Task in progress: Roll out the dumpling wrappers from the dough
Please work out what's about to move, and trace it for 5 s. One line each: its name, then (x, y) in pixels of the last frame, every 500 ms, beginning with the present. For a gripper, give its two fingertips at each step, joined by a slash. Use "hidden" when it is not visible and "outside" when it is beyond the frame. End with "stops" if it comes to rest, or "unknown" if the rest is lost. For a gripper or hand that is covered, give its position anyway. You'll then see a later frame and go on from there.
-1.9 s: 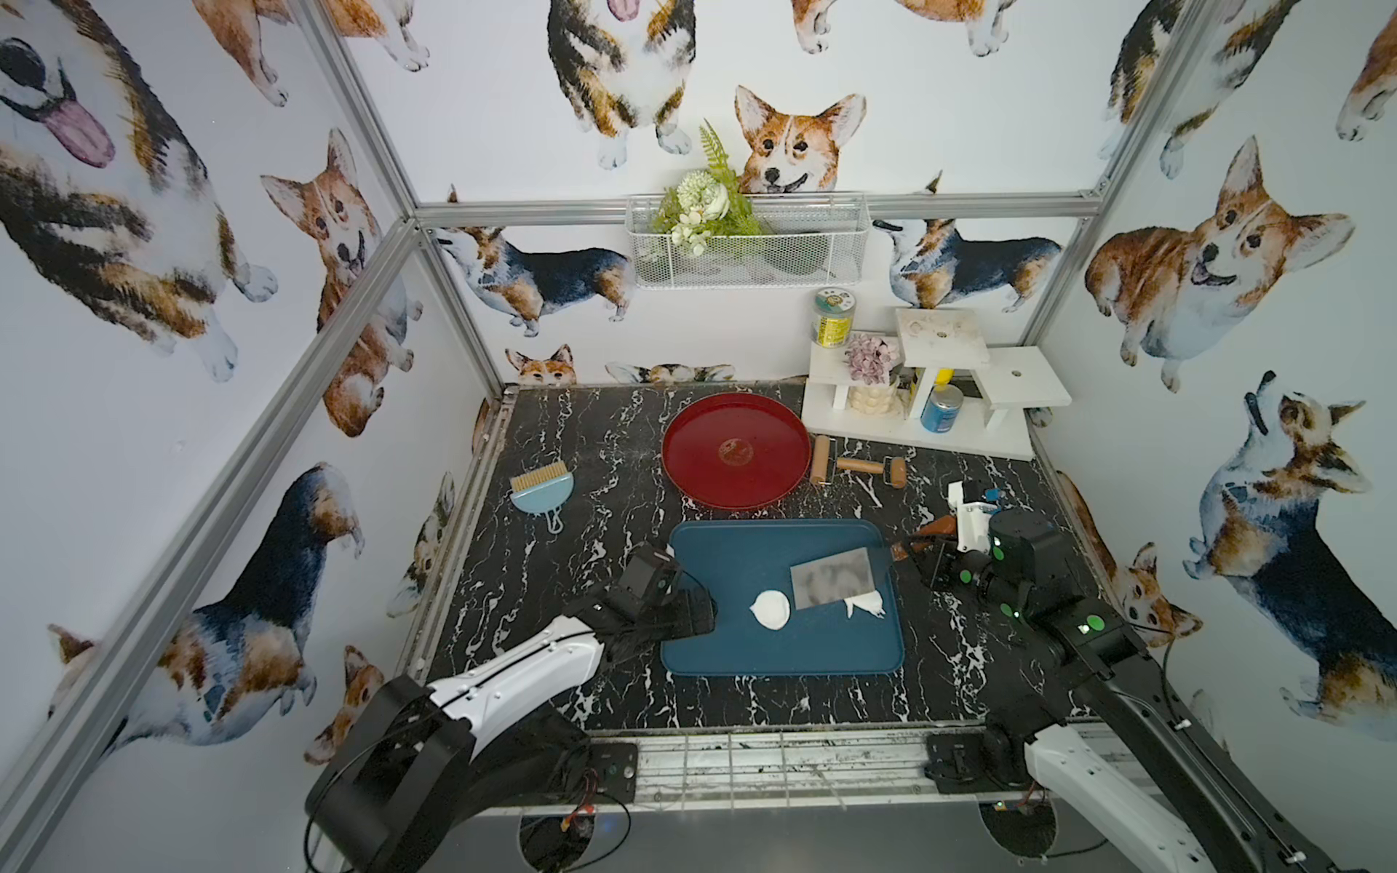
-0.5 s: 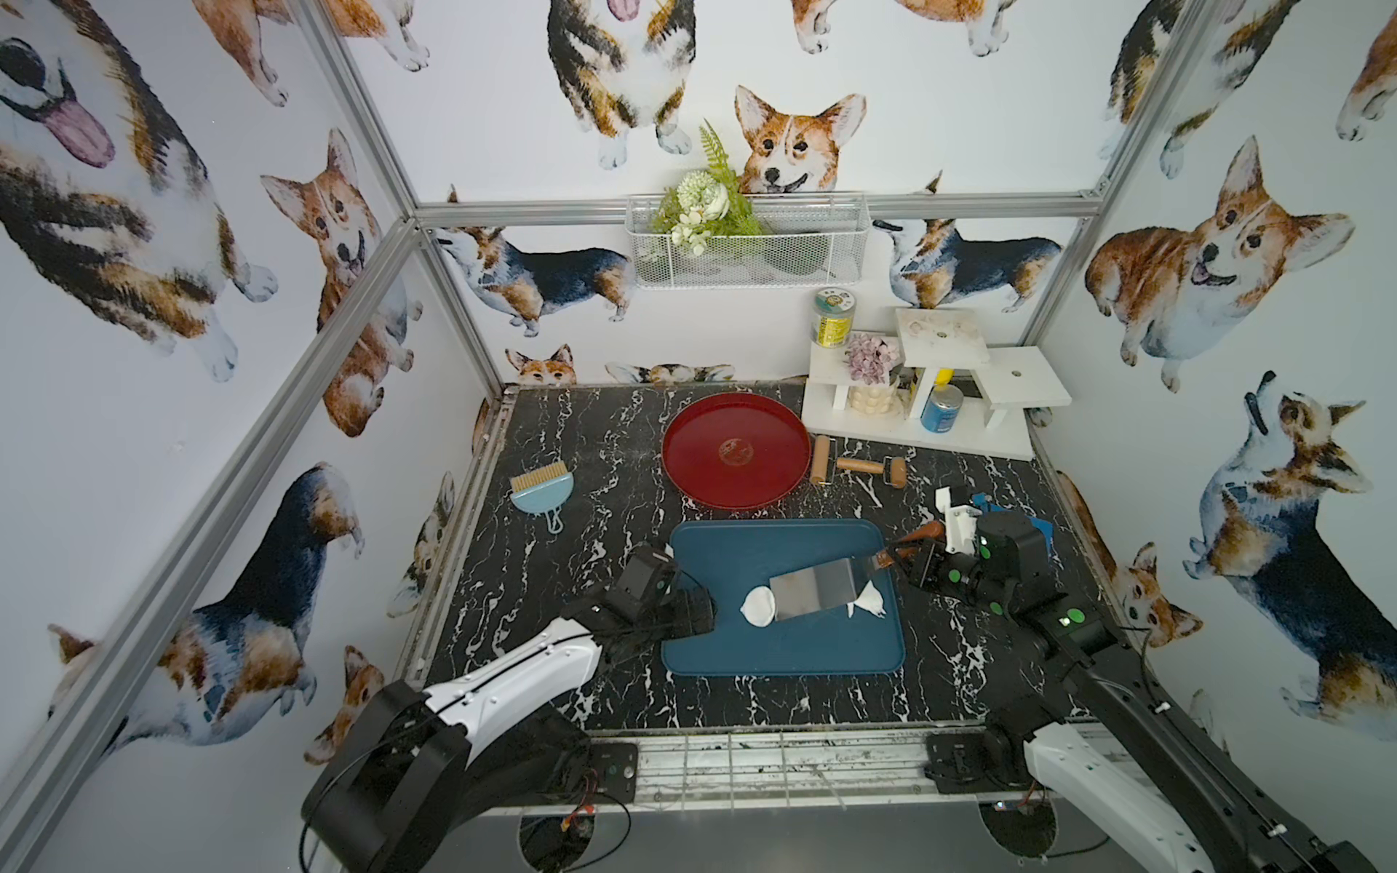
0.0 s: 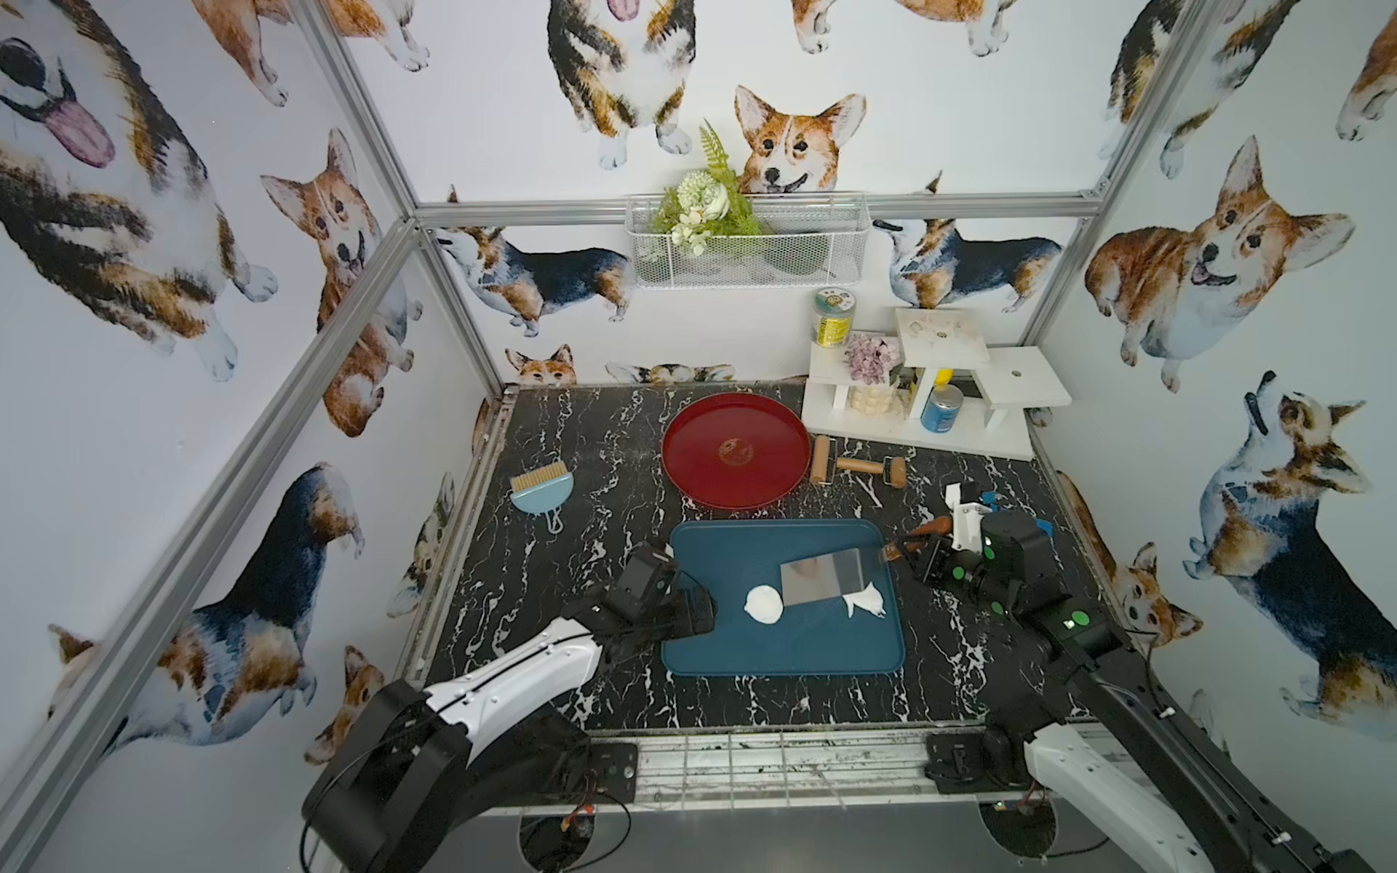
metal spatula with wooden handle: (853, 565) (858, 574) (845, 581) (829, 584) (814, 584) (803, 582) (793, 580) stops
round white dough wrapper: (764, 605) (766, 605) (760, 606) (743, 608) (727, 608) (719, 604) (716, 602) (714, 598) stops
robot's right gripper: (897, 540)/(903, 542) (899, 549)/(905, 550) (887, 558)/(893, 560) (873, 558)/(879, 559) (856, 559)/(861, 560) (845, 558)/(850, 560) (832, 558)/(837, 560) stops

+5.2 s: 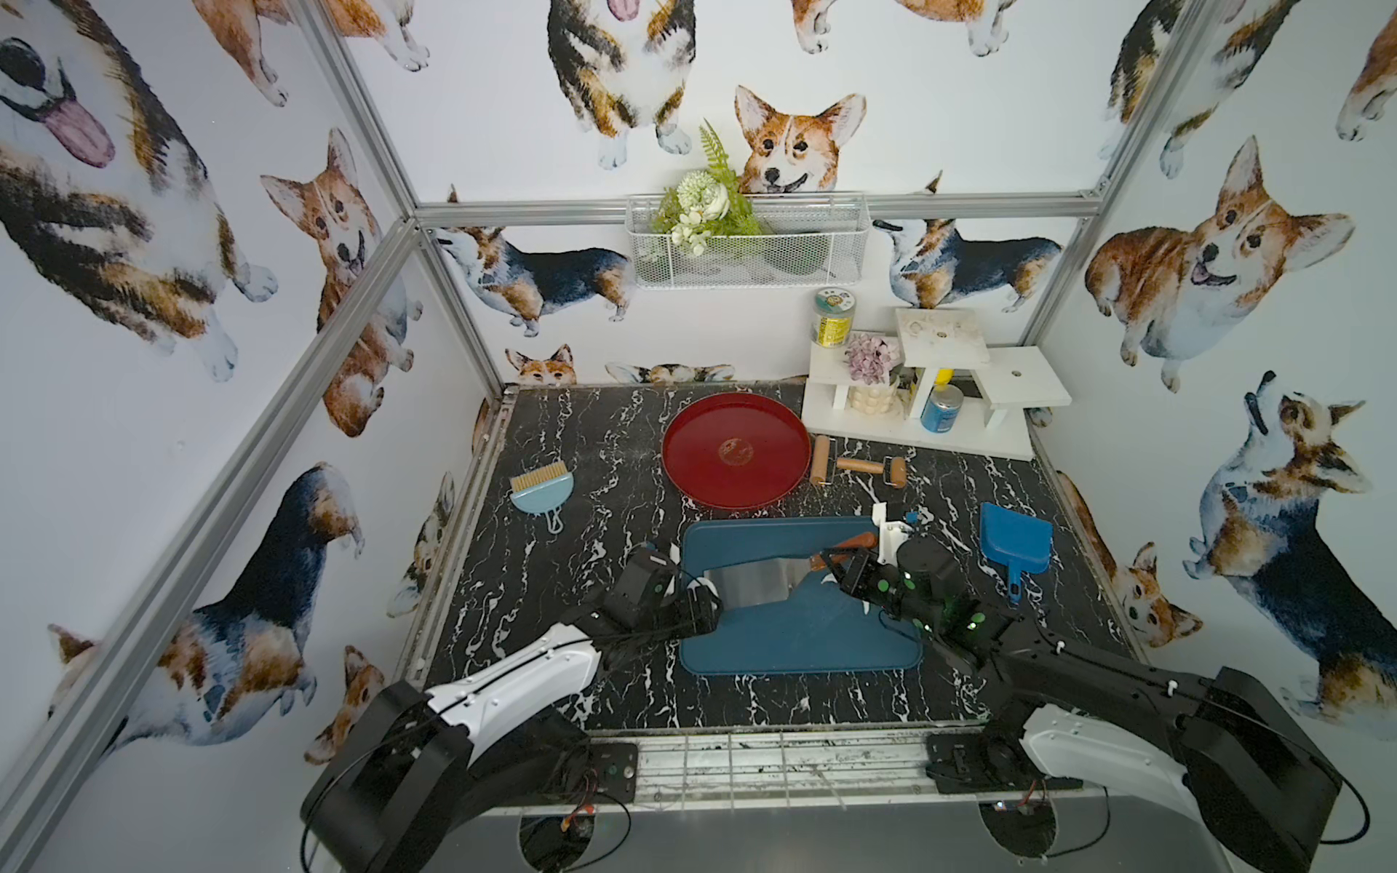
metal spatula with wooden handle: (786, 574) (784, 576) (784, 576) (782, 578) (788, 576) (793, 574) (797, 572) (801, 565) (801, 554) (801, 543) (805, 555)
robot's left gripper: (683, 616)/(723, 607) (683, 617)/(722, 607) (682, 615)/(721, 604) (682, 617)/(722, 606) (683, 614)/(724, 603) (682, 609)/(726, 598) (676, 599)/(721, 587) (669, 593)/(714, 581) (659, 585)/(705, 571) (658, 574)/(703, 560) (664, 598)/(709, 585)
robot's right gripper: (824, 553)/(829, 555) (823, 556)/(828, 558) (822, 554)/(827, 556) (824, 558)/(829, 560) (831, 557)/(836, 559) (835, 555)/(840, 558) (839, 551)/(843, 553) (846, 550)/(850, 553) (849, 540)/(853, 543) (850, 526)/(854, 529) (850, 529)/(856, 531)

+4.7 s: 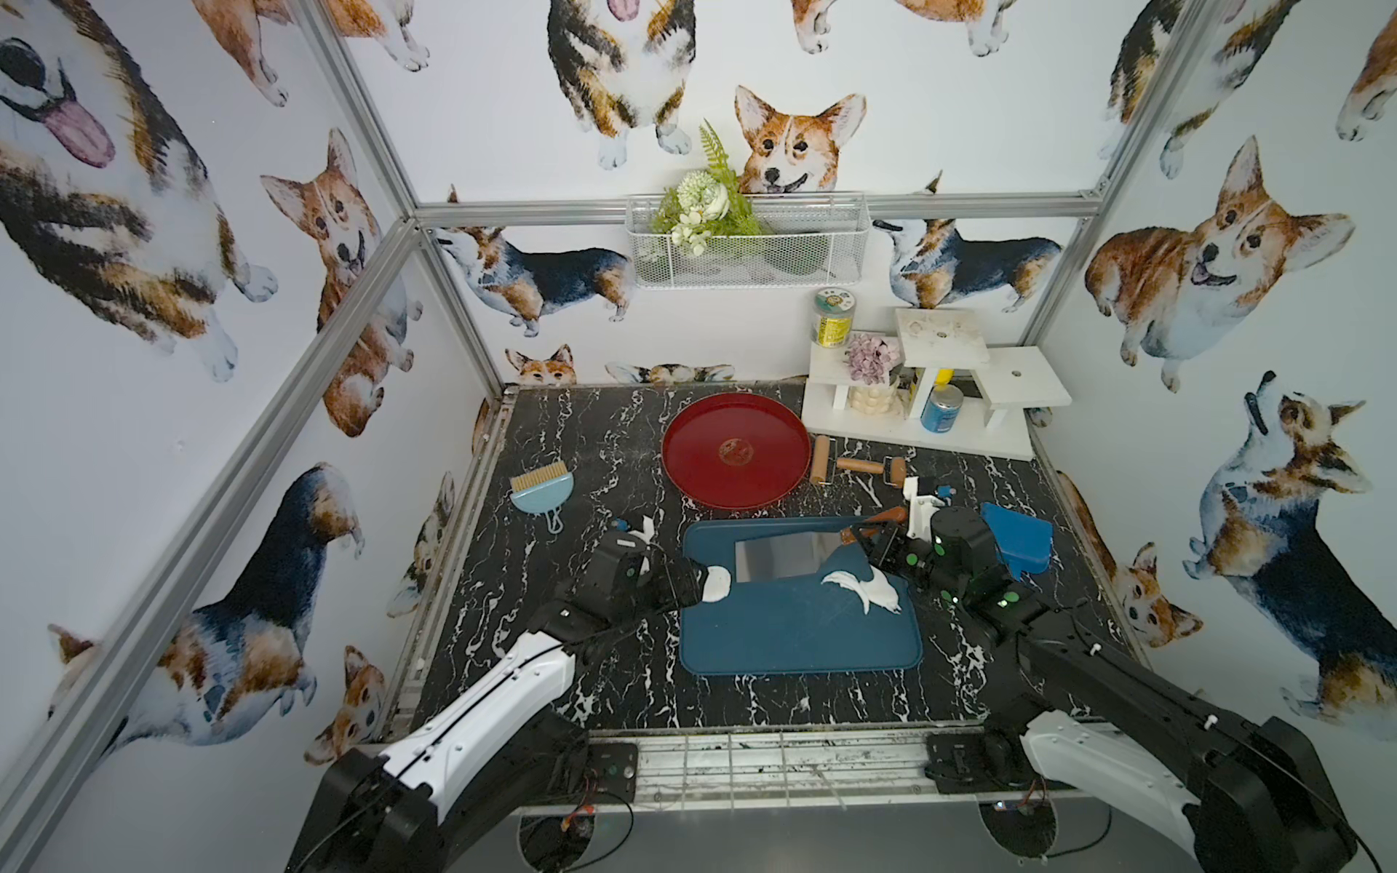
metal spatula with wooden handle: (810, 548) (801, 561) (788, 565) (790, 561) (783, 561) (780, 564) (779, 564) (785, 561) (788, 549) (798, 517) (802, 481)
round white dough wrapper: (714, 583) (714, 583) (707, 585) (710, 583) (712, 581) (712, 581) (711, 580) (710, 576) (713, 562) (718, 528) (728, 491)
robot's left gripper: (661, 585)/(706, 571) (669, 600)/(713, 587) (678, 599)/(721, 587) (681, 597)/(724, 586) (685, 594)/(728, 583) (686, 595)/(728, 583) (686, 595)/(728, 582) (683, 591)/(726, 578) (669, 572)/(714, 559) (622, 553)/(670, 535) (608, 552)/(656, 534)
robot's right gripper: (854, 527)/(859, 529) (841, 533)/(847, 535) (832, 538)/(838, 540) (842, 529)/(847, 531) (818, 536)/(823, 537) (820, 540)/(825, 542) (816, 542)/(821, 544) (825, 537)/(830, 540) (834, 527)/(839, 529) (844, 497)/(848, 500) (847, 461)/(851, 464)

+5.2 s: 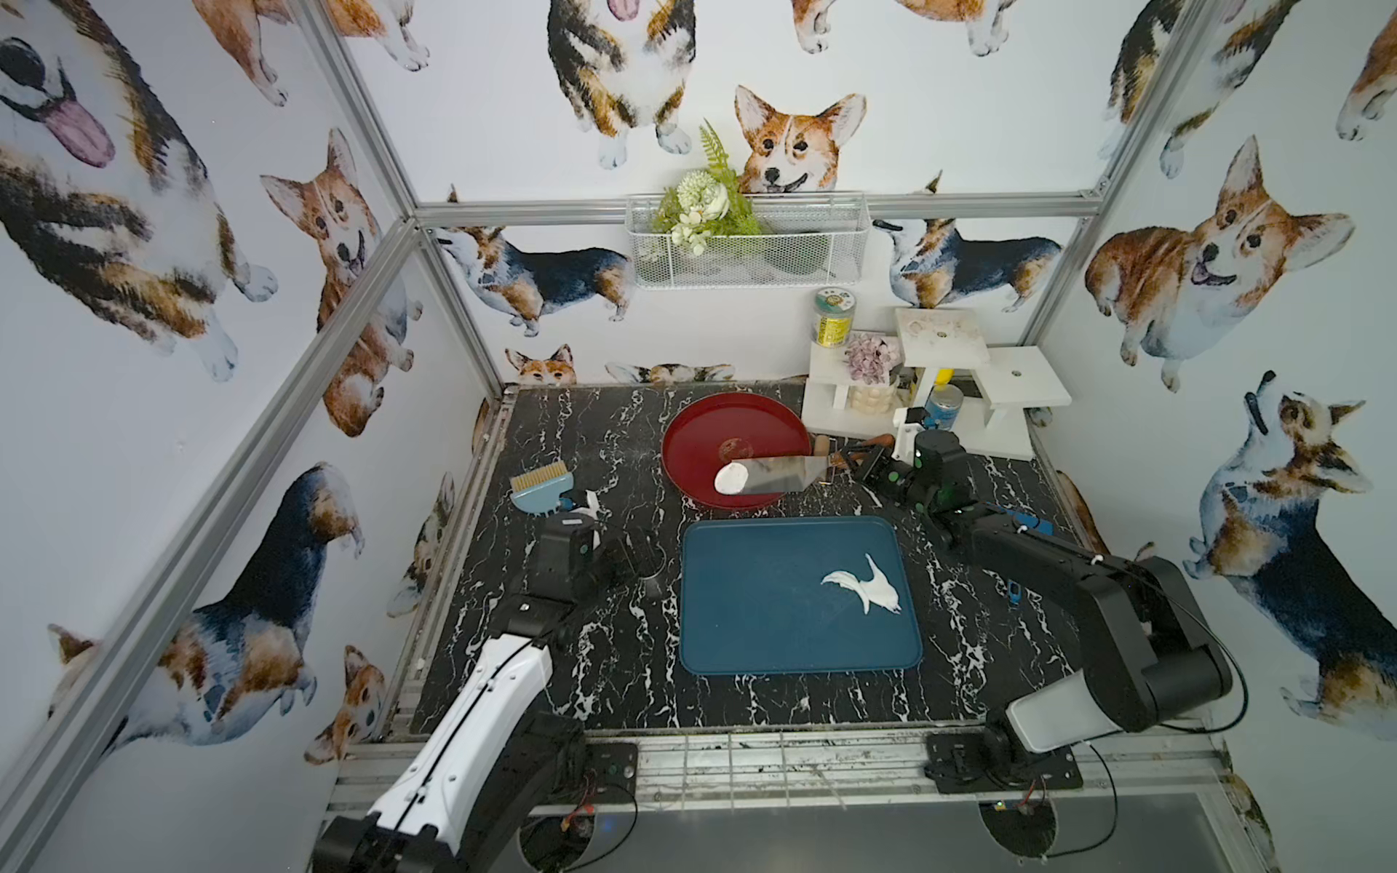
metal spatula with wooden handle: (803, 469) (797, 447) (779, 438) (778, 433) (781, 427) (779, 426) (780, 426) (783, 417) (805, 466) (826, 513) (852, 514)
round white dough wrapper: (731, 478) (729, 457) (722, 454) (729, 453) (740, 448) stops
robot's right gripper: (844, 450)/(849, 453) (834, 428)/(838, 430) (808, 414)/(814, 415) (801, 409)/(808, 409) (804, 404)/(811, 403) (783, 407)/(791, 404) (780, 410)/(787, 406) (787, 395)/(795, 391) (842, 452)/(849, 451) (874, 494)/(880, 495) (929, 491)/(934, 495)

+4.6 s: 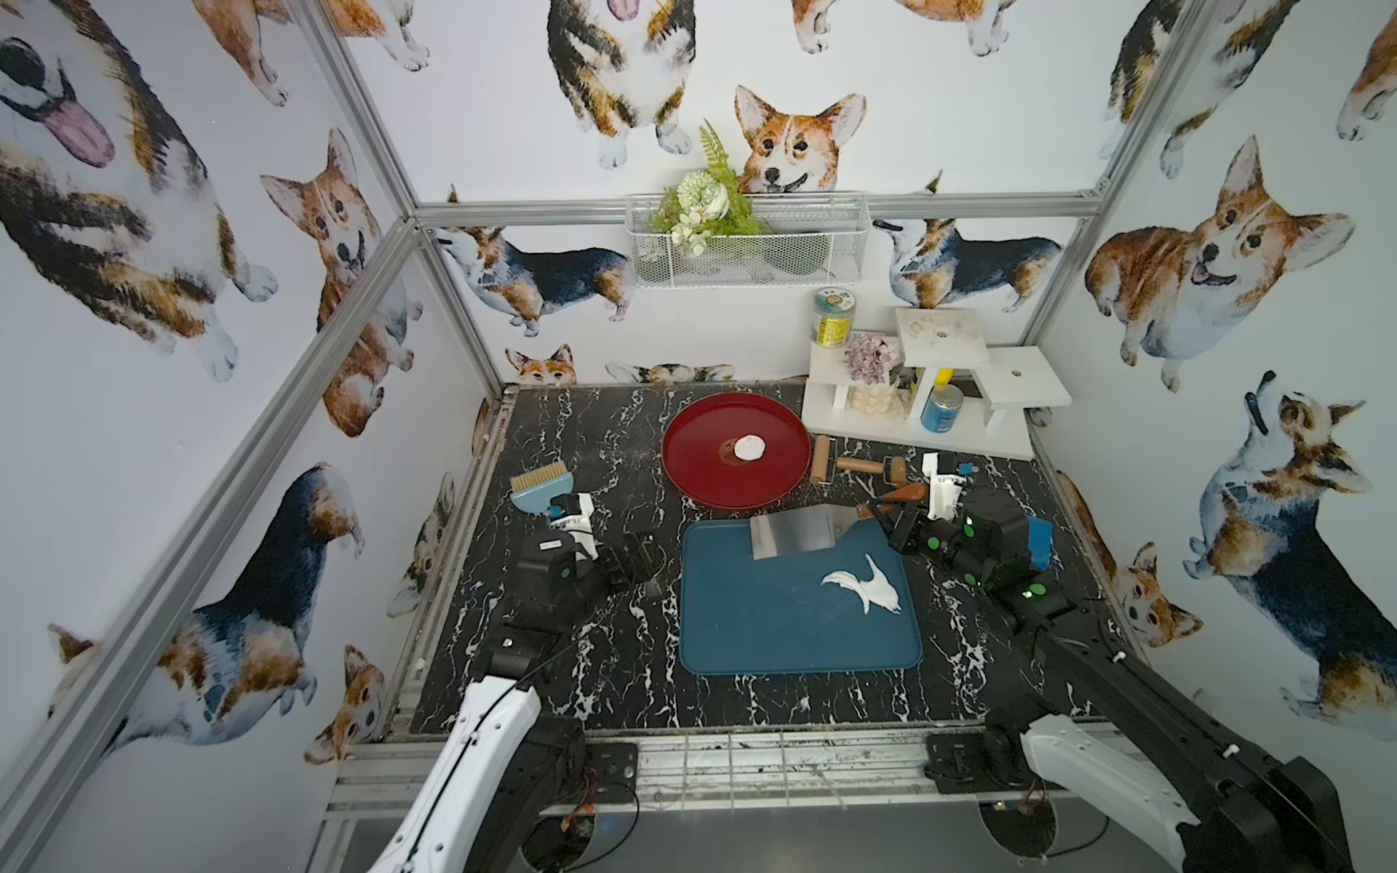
metal spatula with wooden handle: (830, 522) (857, 512) (885, 501) (901, 494) stops
robot's left gripper: (612, 548)/(657, 533) (621, 550)/(665, 535) (623, 552)/(666, 538) (619, 553)/(663, 537) (606, 530)/(653, 515) (591, 512)/(640, 496) (565, 506)/(618, 491) (565, 502)/(621, 493) (559, 520)/(612, 514) (560, 506)/(614, 501) (561, 506)/(614, 502)
robot's right gripper: (873, 502)/(878, 503) (941, 489)/(945, 493) (953, 489)/(957, 493) (948, 478)/(952, 482) (956, 476)/(978, 495) (964, 474)/(998, 498) (888, 507)/(929, 514) (901, 518)/(951, 514) (938, 508)/(992, 513) (930, 518)/(983, 521) (933, 502)/(987, 507)

